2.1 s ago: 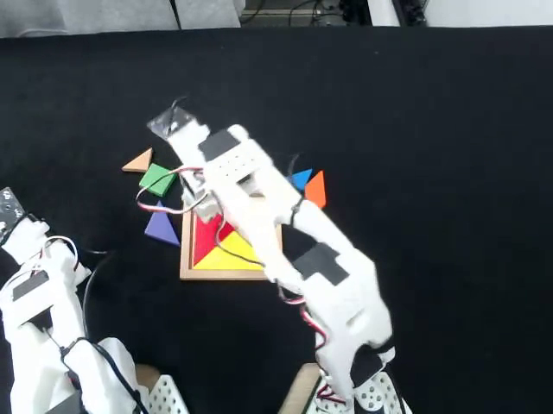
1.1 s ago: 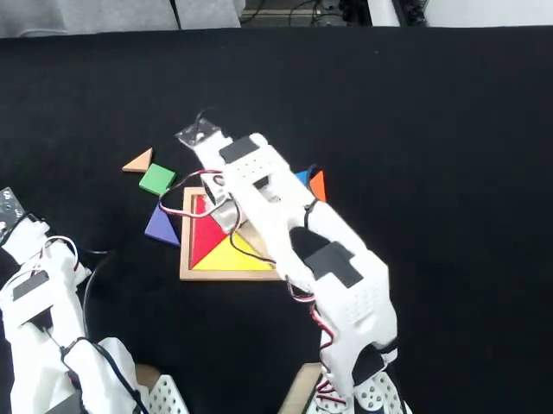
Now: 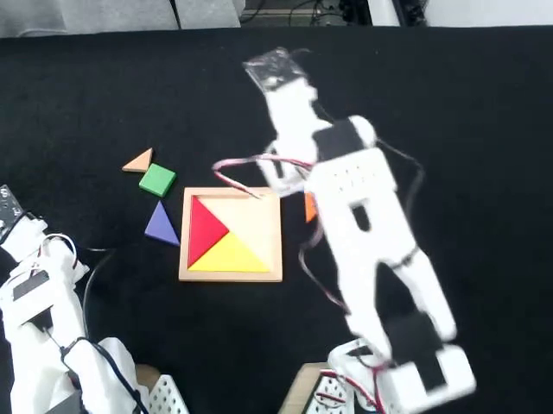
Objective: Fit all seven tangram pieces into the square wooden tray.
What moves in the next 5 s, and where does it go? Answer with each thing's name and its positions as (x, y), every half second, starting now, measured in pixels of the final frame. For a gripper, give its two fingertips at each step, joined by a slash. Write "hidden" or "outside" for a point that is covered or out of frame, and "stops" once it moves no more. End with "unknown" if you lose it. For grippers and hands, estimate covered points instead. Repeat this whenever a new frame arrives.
orange parallelogram: (315, 200) (315, 200) (315, 200) (315, 200) (316, 200) (315, 199) (344, 198) (354, 198) (352, 198) (348, 202) (343, 201)
right gripper: (292, 191)/(308, 185) (297, 197)/(318, 190) (302, 203)/(327, 196) (303, 206)/(327, 198) (302, 201)/(327, 194) (306, 200)/(327, 194) (332, 196)/(353, 192) (338, 194)/(361, 190) (333, 195)/(357, 190) (333, 195)/(356, 191) (331, 192)/(352, 189)

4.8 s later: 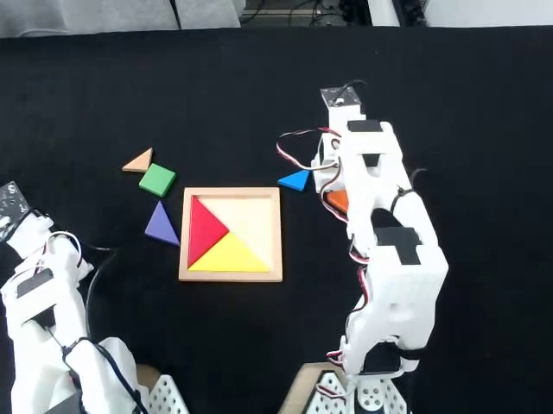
orange parallelogram: (346, 203) (339, 198) (284, 229) (255, 234) (257, 238) (260, 243) (258, 241) (258, 240) (258, 240) (260, 243) (262, 244)
right gripper: (334, 195)/(354, 191) (328, 188)/(349, 186) (272, 223)/(292, 220) (245, 234)/(266, 231) (247, 238)/(268, 235) (246, 234)/(267, 230) (241, 220)/(260, 215) (242, 214)/(258, 209) (243, 214)/(257, 209) (245, 216)/(260, 212) (271, 205)/(286, 203)

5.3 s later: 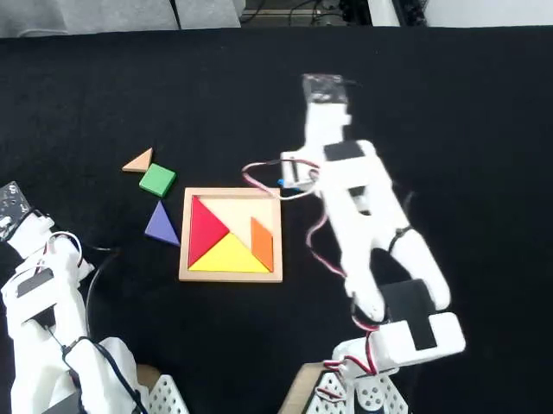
green square: (157, 179) (157, 179) (157, 179) (157, 179) (157, 179) (159, 181) (166, 188) stops
left gripper: (55, 272)/(64, 267) (64, 269)/(73, 264) (83, 235)/(97, 234) (109, 182)/(131, 185) (120, 160)/(144, 165) (122, 160)/(145, 166) (130, 158)/(156, 171) (130, 158)/(152, 171) (131, 159)/(148, 174) (146, 174)/(156, 189) (182, 205)/(187, 221)
right gripper: (306, 186)/(321, 185) (312, 191)/(328, 191) (314, 193)/(330, 193) (314, 193)/(330, 193) (314, 194)/(330, 193) (313, 195)/(329, 194) (313, 198)/(328, 196) (313, 198)/(328, 196) (313, 198)/(328, 196) (321, 195)/(337, 194) (341, 190)/(357, 190)

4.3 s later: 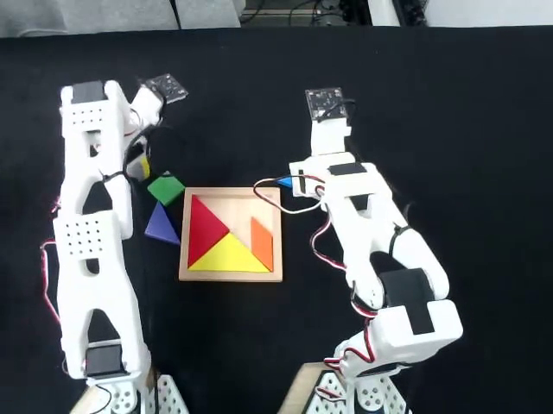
small tan triangle: hidden hidden hidden hidden hidden hidden (237, 252) (239, 253) (257, 244) stops
left gripper: (132, 161)/(143, 177) (168, 192)/(174, 208) (203, 224)/(205, 240) (231, 248)/(230, 264) (227, 246)/(231, 259) (223, 245)/(232, 253) (219, 243)/(232, 249) (215, 244)/(226, 246) (219, 241)/(230, 243) (224, 236)/(234, 238) (238, 234)/(248, 237)
right gripper: (313, 198)/(328, 196) (333, 192)/(349, 191) (353, 186)/(369, 187) (370, 182)/(385, 184) stops

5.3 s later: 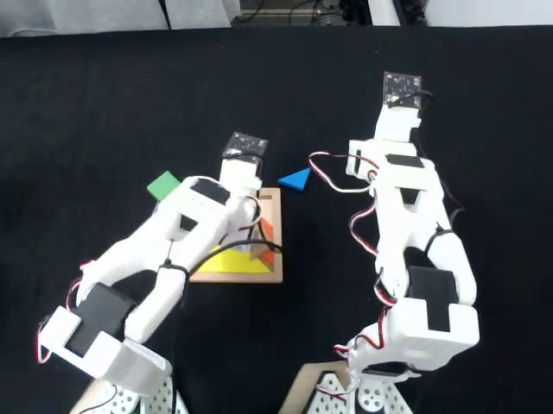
small tan triangle: (258, 246) (259, 251) hidden hidden hidden hidden hidden hidden hidden (245, 241) (244, 239)
left gripper: (240, 246)/(251, 249) (225, 240)/(235, 242) (246, 263)/(264, 276) (247, 262)/(266, 275) (247, 260)/(268, 273) (247, 259)/(270, 272) (244, 254)/(263, 265) (240, 249)/(257, 257) (237, 242)/(251, 248) (233, 235)/(246, 238) (231, 231)/(243, 233)

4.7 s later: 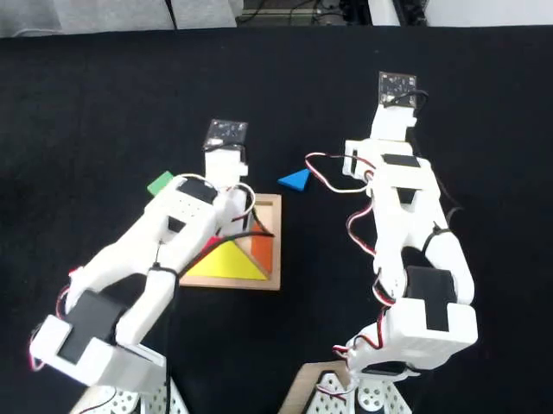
small tan triangle: (245, 241) (244, 238) (243, 236) (243, 234) (243, 232) (244, 232) (246, 233) (245, 231) (242, 225) (240, 221) (239, 220)
left gripper: (232, 232)/(244, 234) (230, 231)/(242, 233) (229, 229)/(240, 233) (227, 228)/(239, 232) (223, 229)/(226, 240) (227, 232)/(228, 243) (232, 235)/(231, 246) (233, 230)/(232, 241) (232, 217)/(232, 226) (224, 199)/(228, 208) (223, 196)/(229, 204)

